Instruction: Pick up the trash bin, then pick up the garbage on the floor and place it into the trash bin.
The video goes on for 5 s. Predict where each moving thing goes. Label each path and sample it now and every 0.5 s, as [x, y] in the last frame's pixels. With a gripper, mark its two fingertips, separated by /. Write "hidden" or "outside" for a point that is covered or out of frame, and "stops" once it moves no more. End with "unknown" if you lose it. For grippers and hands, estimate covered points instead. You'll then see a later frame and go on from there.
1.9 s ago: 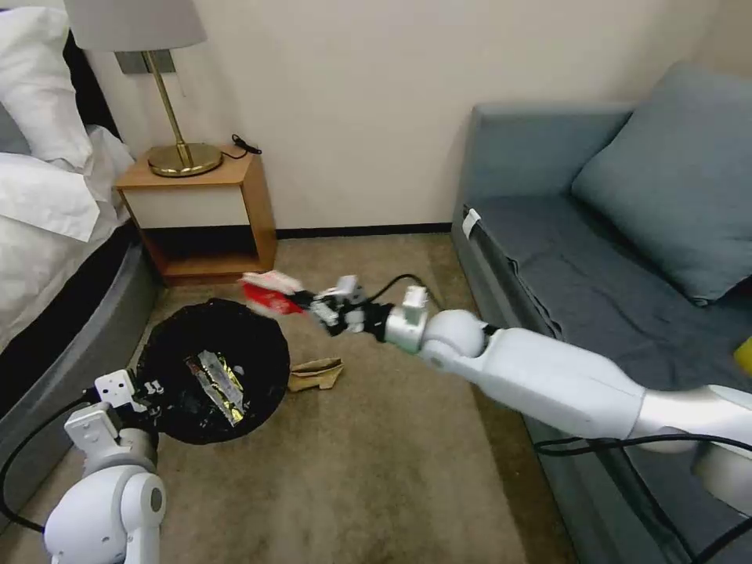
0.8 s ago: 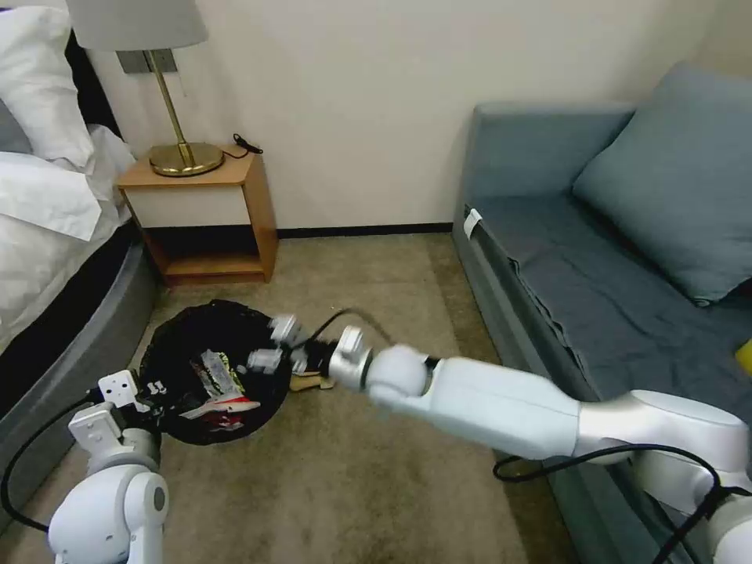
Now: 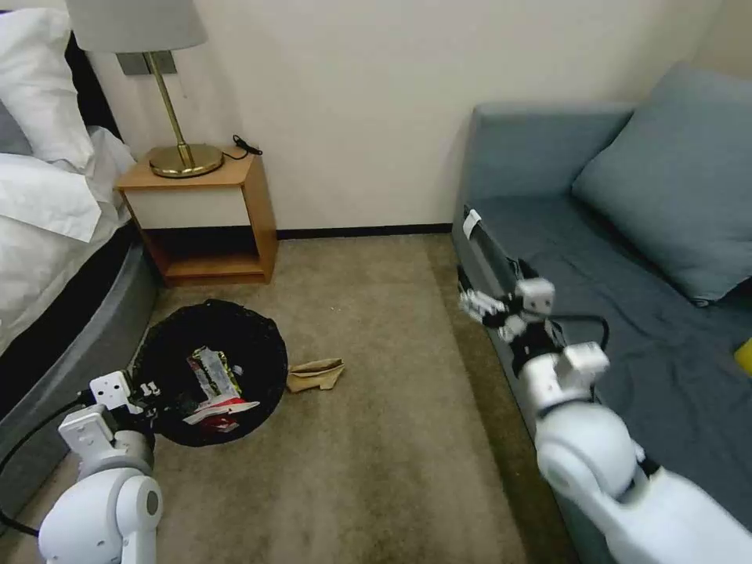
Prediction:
brown paper bag: [314, 375] [314, 375] [314, 375] [311, 390] [308, 419] [305, 447] [303, 458] stops
robot's right gripper: [520, 266]/[462, 272] [504, 333]/[448, 330] [488, 320]/[433, 320] [488, 321]/[435, 321] [486, 323]/[432, 324] [441, 296]/[393, 308] [354, 309]/[322, 339] [311, 392]/[302, 432] [320, 426]/[318, 467] [316, 442]/[314, 483] [316, 455]/[315, 477]

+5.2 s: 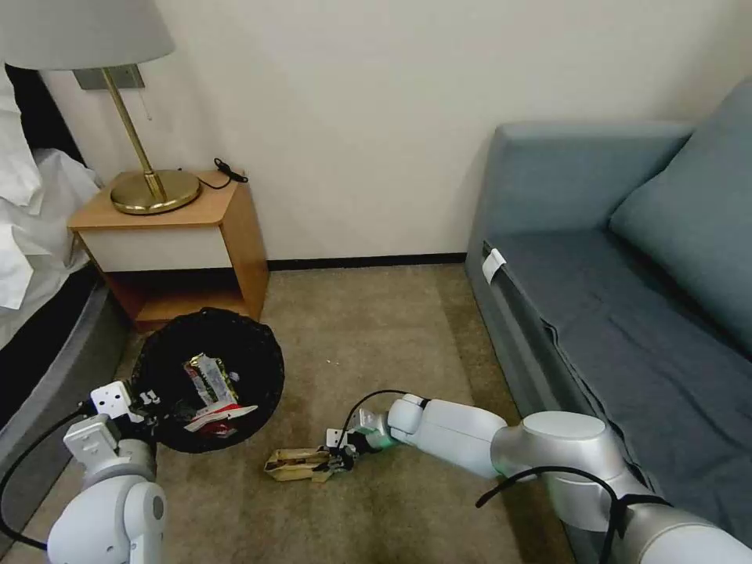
trash bin with black liner: [208, 381] [210, 381] [212, 381] [214, 380] [216, 379] [217, 381] [228, 399] [239, 421] [238, 427] stops
brown paper bag: [301, 464] [297, 398] [293, 332] [265, 311] [202, 356] [208, 387] [234, 412] [253, 432] stops
robot's left gripper: [143, 386]/[144, 385] [143, 386]/[145, 385] [145, 385]/[146, 384] [150, 385]/[152, 384] [154, 384]/[155, 384] [155, 383]/[157, 382] [167, 406]/[168, 405] [188, 439]/[189, 438] [183, 443]/[193, 433] [144, 388]/[190, 371] [173, 348]/[230, 347]
robot's right gripper: [318, 457]/[318, 469] [317, 453]/[317, 453] [358, 348]/[358, 348] [260, 311]/[260, 311] [215, 369]/[213, 373] [233, 351]/[216, 380] [244, 322]/[215, 371] [249, 319]/[220, 367] [256, 322]/[227, 370] [294, 300]/[262, 339] [475, 224]/[421, 239]

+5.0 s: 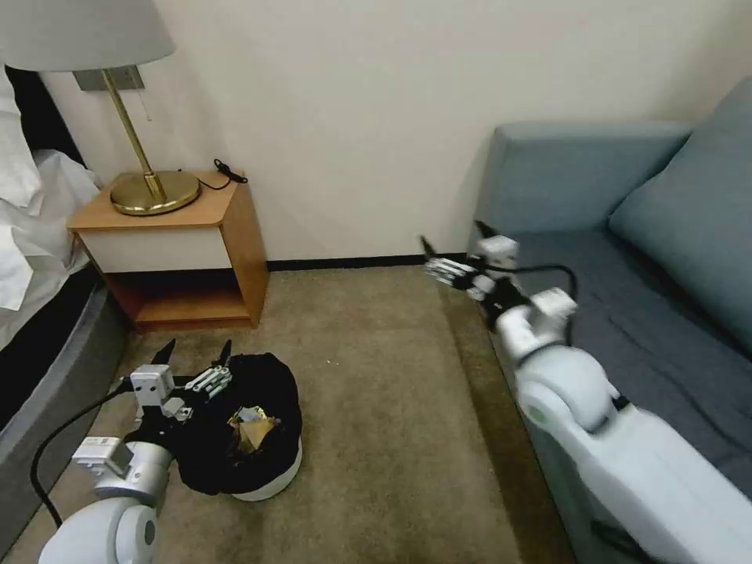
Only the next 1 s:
robot's right gripper: [475, 224]/[421, 239] [552, 286]/[489, 281] [566, 304]/[498, 296]

